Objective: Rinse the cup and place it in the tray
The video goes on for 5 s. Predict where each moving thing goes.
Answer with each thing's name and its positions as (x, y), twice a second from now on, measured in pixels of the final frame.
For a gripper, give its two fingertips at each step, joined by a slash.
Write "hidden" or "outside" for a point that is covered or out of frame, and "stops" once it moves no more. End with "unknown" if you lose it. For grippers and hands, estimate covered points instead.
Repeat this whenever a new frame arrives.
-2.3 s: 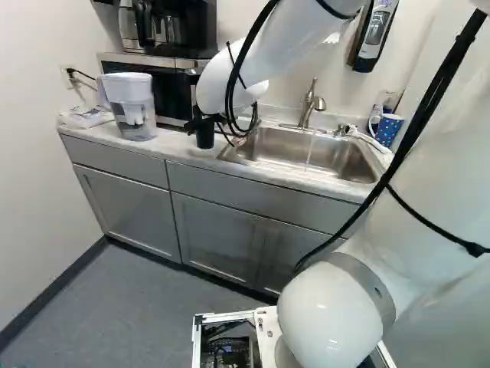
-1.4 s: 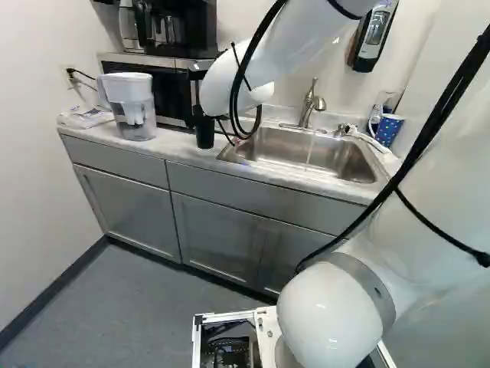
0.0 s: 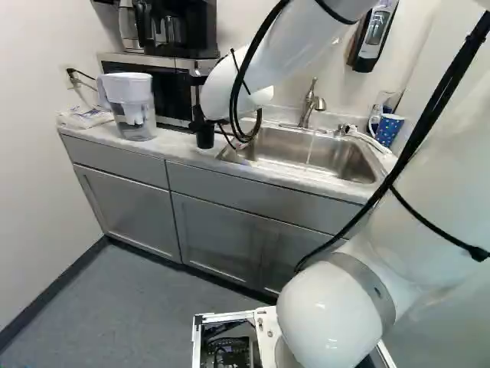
dark cup: (204, 133) (209, 129) (214, 125) (218, 122) (231, 116) (243, 110) (255, 110) (266, 111) (276, 112) (282, 113) (283, 115)
robot gripper: (194, 124)/(215, 125) (199, 121)/(220, 122) (204, 117)/(224, 118) (209, 113)/(229, 115) (221, 108)/(241, 110) (234, 102)/(254, 104) (246, 101)/(266, 103) (258, 102)/(277, 104) (268, 103)/(287, 106) (274, 104)/(294, 107) (274, 106)/(294, 108)

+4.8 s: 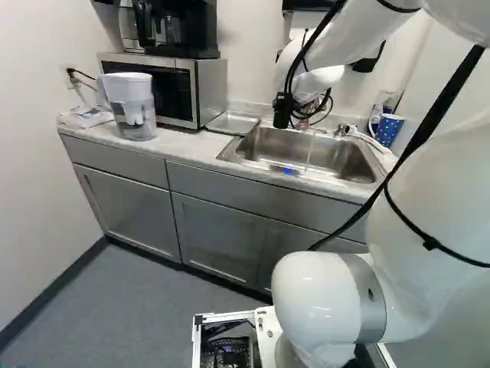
dark cup: (283, 113) (283, 117) (286, 126) (289, 132) (291, 134) (289, 136) (289, 136) (289, 136) (291, 137) (294, 139) (297, 140)
robot gripper: (274, 104)/(294, 107) (274, 108)/(294, 110) (277, 117)/(296, 119) (281, 123)/(300, 125) (282, 125)/(301, 127) (281, 127)/(300, 130) (280, 128)/(299, 130) (281, 129)/(300, 131) (284, 130)/(303, 132) (287, 131)/(306, 133) (289, 132)/(309, 134)

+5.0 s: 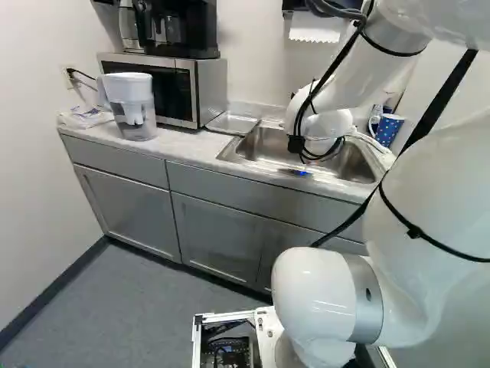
dark cup: (297, 140) (305, 141) stops
robot gripper: (289, 132)/(309, 134) (298, 133)/(317, 136) stops

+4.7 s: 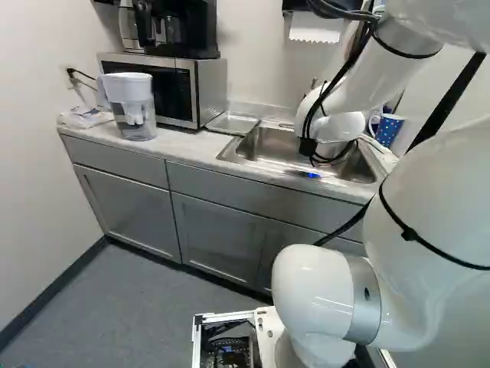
dark cup: (309, 142) (309, 142) (309, 142) (309, 142) (309, 142) (303, 141) (295, 140) (289, 132) (285, 126) (283, 122) (284, 118)
robot gripper: (301, 134)/(320, 136) (301, 134)/(320, 136) (301, 134)/(320, 136) (301, 134)/(320, 136) (301, 134)/(320, 136) (296, 133)/(315, 136) (287, 132)/(306, 134) (282, 124)/(301, 127) (277, 117)/(296, 120) (276, 114)/(295, 116) (277, 110)/(296, 112)

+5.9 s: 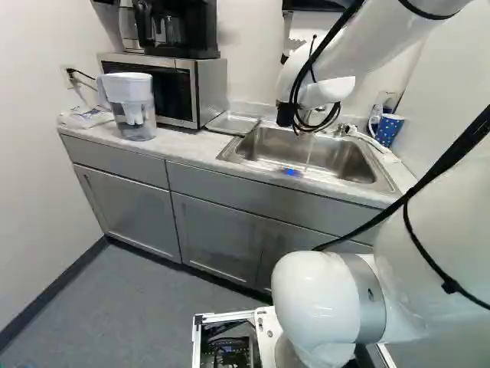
dark cup: (286, 112) (286, 111) (286, 111) (286, 110) (287, 108) (287, 106) (288, 103) (289, 102) (291, 100) stops
robot gripper: (278, 103)/(298, 106) (279, 101)/(298, 108) (281, 99)/(298, 109) (283, 97)/(297, 111) (287, 95)/(296, 113) (291, 94)/(294, 113) (294, 94)/(292, 113) (297, 95)/(289, 113) (299, 96)/(287, 112) (301, 99)/(284, 109) (302, 100)/(283, 108)

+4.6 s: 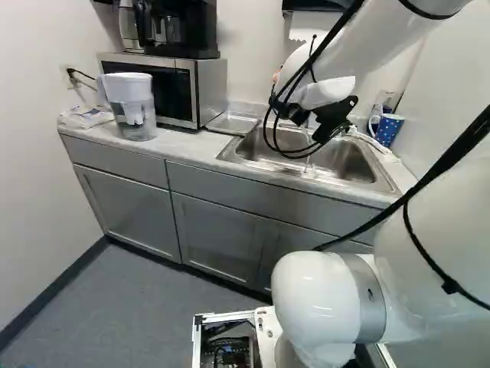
dark cup: (292, 99) (293, 99) (292, 99) (290, 100) (289, 102) (288, 104) (287, 105) (287, 107) (286, 109) stops
robot gripper: (302, 100)/(284, 109) (302, 100)/(283, 107) (301, 99)/(285, 109) (299, 96)/(287, 111) (297, 95)/(289, 113) (294, 94)/(291, 113) (290, 94)/(294, 113) (287, 95)/(296, 113) (283, 97)/(297, 112) (281, 100)/(298, 109) (279, 102)/(298, 107)

